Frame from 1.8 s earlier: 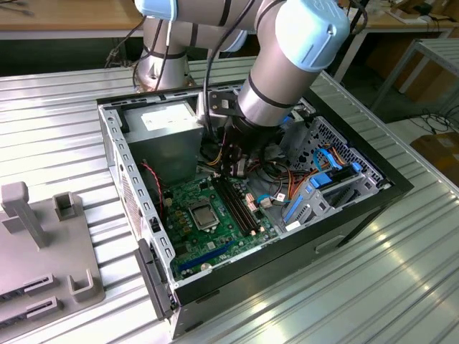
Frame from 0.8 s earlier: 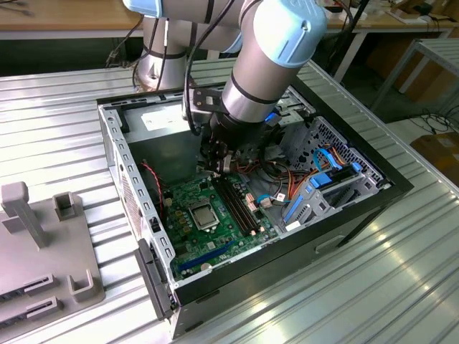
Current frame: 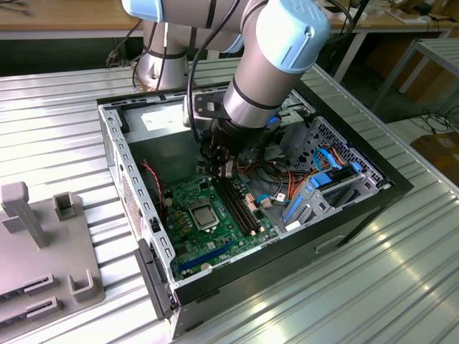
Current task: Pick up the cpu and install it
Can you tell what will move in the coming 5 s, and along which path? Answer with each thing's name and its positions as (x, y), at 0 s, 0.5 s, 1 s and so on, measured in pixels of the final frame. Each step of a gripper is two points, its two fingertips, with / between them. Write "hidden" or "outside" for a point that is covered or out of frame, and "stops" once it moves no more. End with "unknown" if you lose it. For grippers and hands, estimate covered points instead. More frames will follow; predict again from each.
gripper: (211, 173)/(211, 173) (212, 176)/(212, 176) (213, 179)/(213, 179) (212, 181)/(212, 181) stops

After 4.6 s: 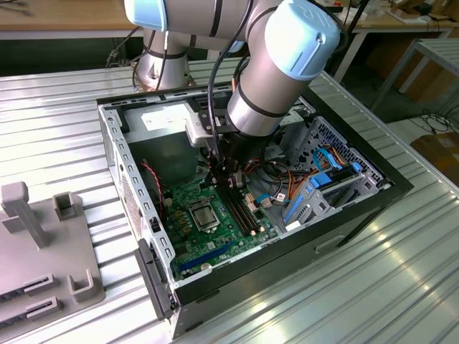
gripper: (211, 183)/(211, 183) (211, 183)/(211, 183) (212, 183)/(212, 183) (213, 186)/(214, 186) (215, 188)/(215, 188) (216, 190)/(216, 191) (216, 191)/(216, 192) (217, 194)/(217, 194) (218, 197)/(218, 197) (218, 199)/(218, 199) (219, 202)/(220, 203)

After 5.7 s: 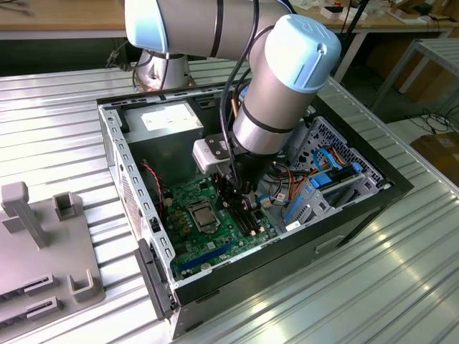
gripper: (221, 207)/(221, 208) (222, 209)/(222, 210) (223, 209)/(223, 210) (223, 210)/(223, 210) (223, 211)/(223, 211) (223, 213)/(223, 213) (224, 215)/(224, 215) stops

